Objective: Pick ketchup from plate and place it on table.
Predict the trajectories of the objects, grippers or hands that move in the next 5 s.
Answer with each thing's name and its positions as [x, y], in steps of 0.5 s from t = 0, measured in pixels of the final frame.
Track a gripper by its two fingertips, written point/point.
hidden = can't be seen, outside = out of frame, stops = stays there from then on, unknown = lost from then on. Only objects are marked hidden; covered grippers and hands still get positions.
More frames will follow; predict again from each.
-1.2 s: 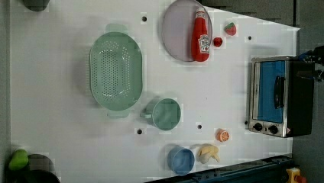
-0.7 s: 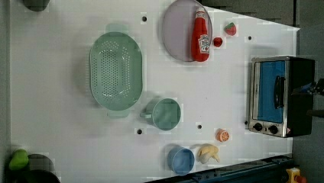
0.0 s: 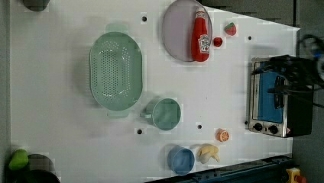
red ketchup bottle: [200, 36] [200, 36] [200, 36] [200, 36] [200, 35] [198, 35] [199, 32] [203, 28] [235, 26] [257, 53] [254, 79]
black two-finger robot gripper: [252, 73]/[267, 91] [225, 71]/[243, 82] [213, 54]/[231, 59] [201, 39]/[219, 43] [190, 40]/[208, 42] [188, 41]/[204, 41] [189, 39]/[205, 39] [193, 35]/[210, 35] [223, 33]/[241, 35] [244, 58]/[263, 61] [242, 83]/[260, 85]

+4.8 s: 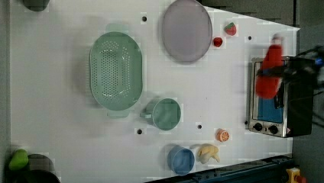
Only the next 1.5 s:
red ketchup bottle: [270, 70] [236, 88] [217, 97] [210, 99]
black two-finger robot gripper: [257, 73]/[275, 76] [225, 93]/[242, 94] [211, 99]/[226, 101] [210, 98]/[224, 103]

